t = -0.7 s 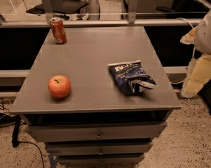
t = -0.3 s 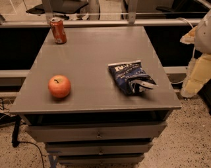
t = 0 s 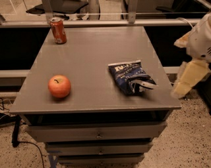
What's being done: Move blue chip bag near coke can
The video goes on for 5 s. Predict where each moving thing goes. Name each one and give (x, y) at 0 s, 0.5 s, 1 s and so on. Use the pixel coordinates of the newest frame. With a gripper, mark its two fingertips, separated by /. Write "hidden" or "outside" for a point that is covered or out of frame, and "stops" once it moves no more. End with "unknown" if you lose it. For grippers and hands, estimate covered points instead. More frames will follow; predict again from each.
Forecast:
blue chip bag: (131, 77) (131, 77) (131, 73) (129, 68) (126, 56) (125, 44) (122, 39) (111, 32) (100, 29) (91, 28) (85, 29)
robot gripper: (174, 95)/(175, 44) (147, 94)/(154, 51) (133, 88)/(142, 57) (128, 79)/(134, 60) (129, 62)/(133, 50) (131, 48)/(132, 39) (128, 44)/(130, 35) (117, 37)/(118, 29) (105, 33)/(107, 26) (96, 32)/(97, 25) (90, 32)/(92, 26)

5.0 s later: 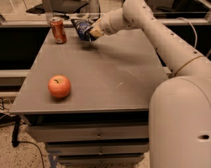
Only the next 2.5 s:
blue chip bag: (85, 29) (81, 32) (76, 35) (73, 38) stops
red coke can: (58, 31) (55, 32) (51, 34) (44, 36) (39, 38) (39, 38)
robot gripper: (90, 32)/(92, 26) (87, 35)/(89, 26) (83, 37)/(87, 27) (80, 42)/(88, 23) (83, 44)/(96, 14) (97, 43)/(112, 13)

